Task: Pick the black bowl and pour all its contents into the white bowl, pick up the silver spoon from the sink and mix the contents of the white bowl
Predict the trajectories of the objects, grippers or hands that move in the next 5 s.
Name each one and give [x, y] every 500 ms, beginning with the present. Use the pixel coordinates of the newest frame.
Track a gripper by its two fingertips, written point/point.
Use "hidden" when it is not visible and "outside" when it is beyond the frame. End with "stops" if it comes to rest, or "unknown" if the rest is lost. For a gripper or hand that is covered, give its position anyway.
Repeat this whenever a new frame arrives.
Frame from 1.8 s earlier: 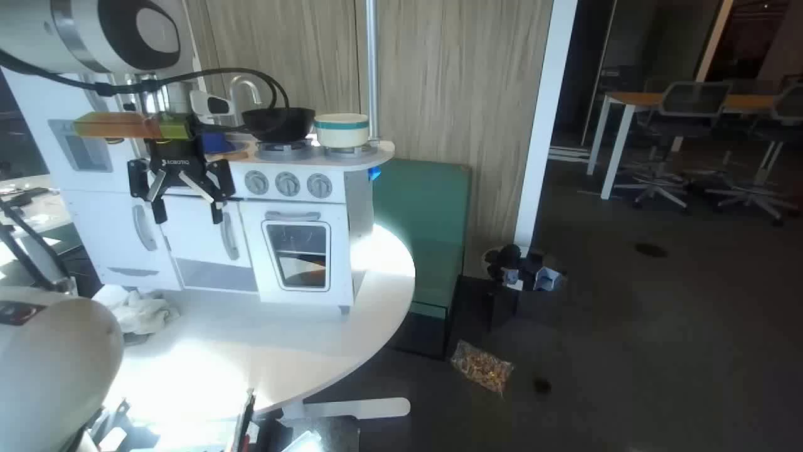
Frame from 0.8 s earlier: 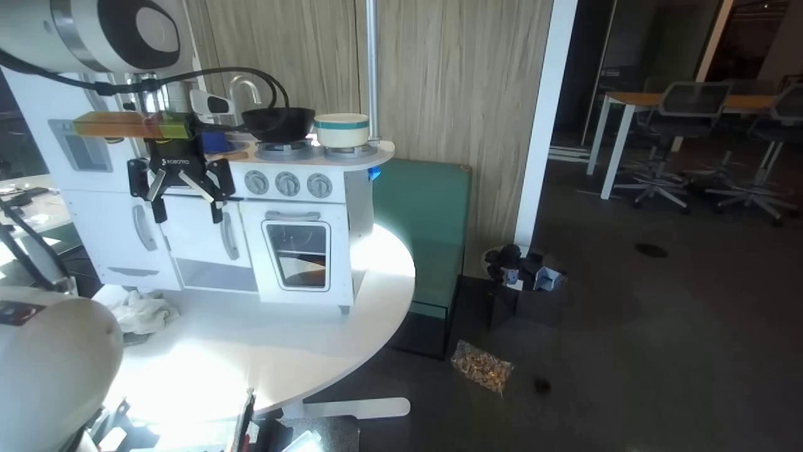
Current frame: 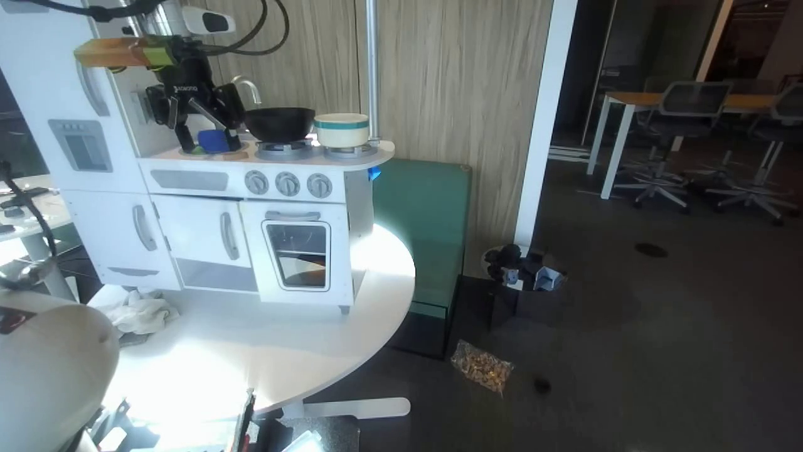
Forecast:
black bowl: [279, 124] [279, 124] [279, 124] [279, 124] [279, 124] [279, 124] [277, 122] [269, 109] [261, 95] [259, 73] [272, 47]
green and brown food pieces: hidden hidden hidden hidden hidden hidden hidden hidden hidden [255, 75] [268, 53]
gripper: [235, 151]/[192, 151] [247, 89]/[209, 100] [254, 75]/[220, 91] [261, 80]/[224, 92] [272, 103]/[236, 111] [267, 120]/[231, 124] [261, 131]/[238, 133] [250, 129]/[244, 129] [232, 107]/[227, 107] [225, 70]/[221, 70] [239, 41]/[233, 40]

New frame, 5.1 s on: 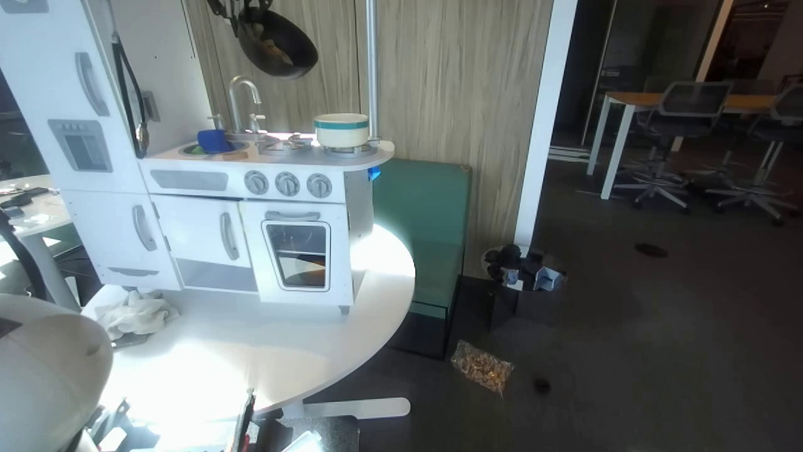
black bowl: [277, 44] [290, 53] [293, 56] [307, 65] [307, 72] [300, 58] [304, 46] [314, 55] [316, 69] [292, 66] [278, 81]
green and brown food pieces: [274, 51] [284, 57] [288, 64] [305, 71] [308, 82] [306, 71] [318, 72] [325, 86] [328, 96] [314, 89] [304, 95]
gripper: [245, 40]/[239, 39] [260, 47]/[255, 45] [261, 46]/[256, 44] [279, 49]/[274, 47] [277, 65]/[273, 62] [270, 45]/[265, 41] [278, 24]/[273, 20] [289, 31]/[285, 27] [295, 52]/[292, 48] [266, 46]/[261, 42] [244, 73]/[239, 72]

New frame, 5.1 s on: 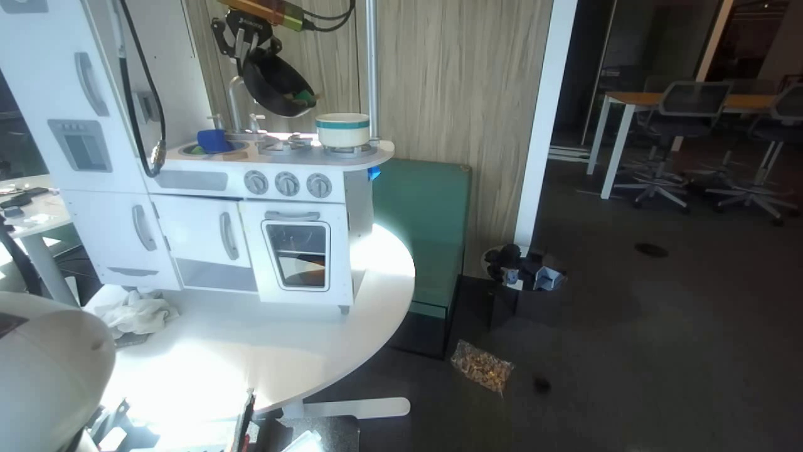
black bowl: [277, 84] [279, 107] [281, 119] stops
green and brown food pieces: [304, 97] [306, 110] [306, 116] [301, 116] hidden hidden hidden hidden hidden hidden hidden
gripper: [246, 80]/[241, 79] [247, 109]/[242, 109] [252, 124]/[247, 124] [245, 129]/[241, 130] [252, 130]/[248, 131] [259, 133]/[248, 137] [258, 124]/[227, 135] [233, 104]/[199, 121] [216, 116]/[178, 132] [220, 136]/[180, 149] [228, 148]/[188, 161]

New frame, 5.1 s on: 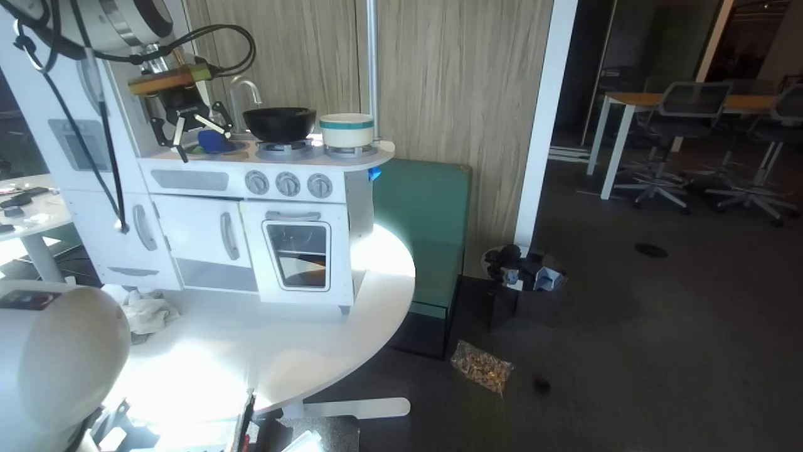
silver spoon: [217, 147] [216, 147] [215, 142] [215, 129] [216, 117] [231, 73] [263, 33] [290, 52] [316, 79] [329, 103] [333, 115]
gripper: [228, 149]/[189, 162] [225, 147]/[188, 159] [219, 151]/[204, 156] [215, 152]/[213, 152] [215, 119]/[212, 120] [224, 76]/[222, 77] [248, 35]/[246, 36] [281, 40]/[278, 41] [300, 76]/[297, 77] [311, 98]/[309, 99] [319, 112]/[316, 113]

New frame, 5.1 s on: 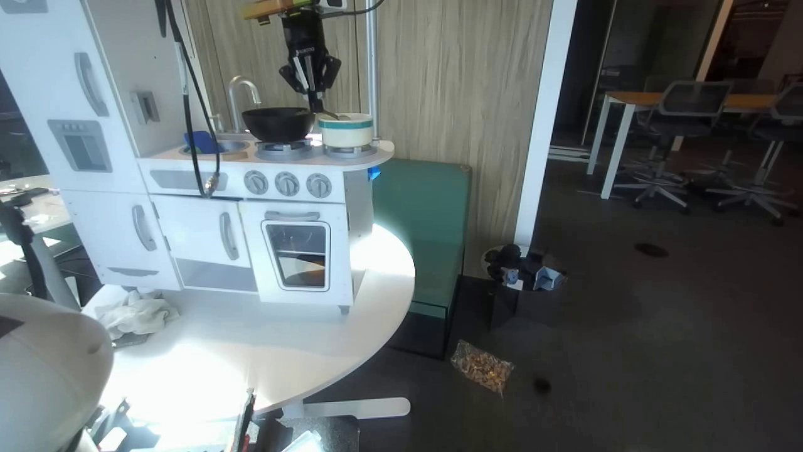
silver spoon: [334, 117] [335, 120] [328, 123] [325, 123] [328, 120] [339, 116] [341, 122] [333, 125] [330, 117] [312, 97] [274, 87]
gripper: [320, 113]/[317, 114] [322, 115]/[319, 116] [315, 123]/[312, 123] [306, 120]/[303, 121] [314, 115]/[311, 115] [327, 110]/[325, 110] [330, 118]/[328, 118] [318, 122]/[315, 122] [317, 115]/[315, 116] [306, 86]/[304, 87] [260, 83]/[257, 83]

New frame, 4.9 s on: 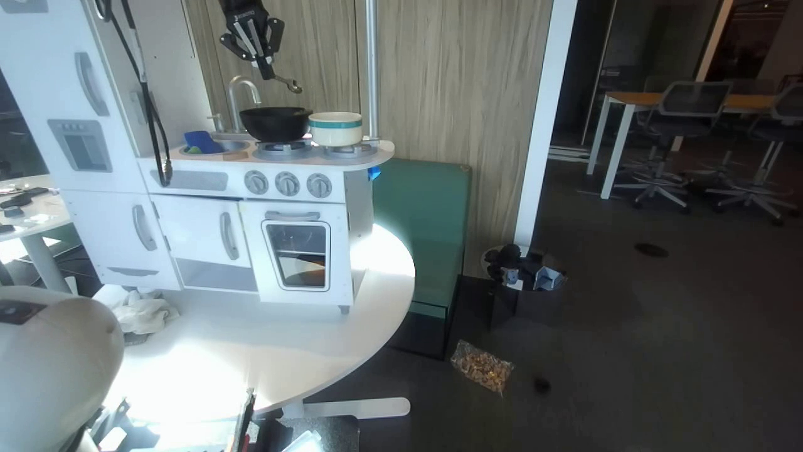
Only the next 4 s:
silver spoon: [286, 83] [243, 99] [222, 112] [227, 134] [228, 142] stops
gripper: [273, 78]/[271, 79] [233, 95]/[231, 96] [217, 106]/[215, 107] [222, 125]/[219, 126] [225, 140]/[216, 144] [202, 105]/[168, 117] [203, 44]/[160, 60] [259, 44]/[217, 61] [278, 79]/[237, 95]

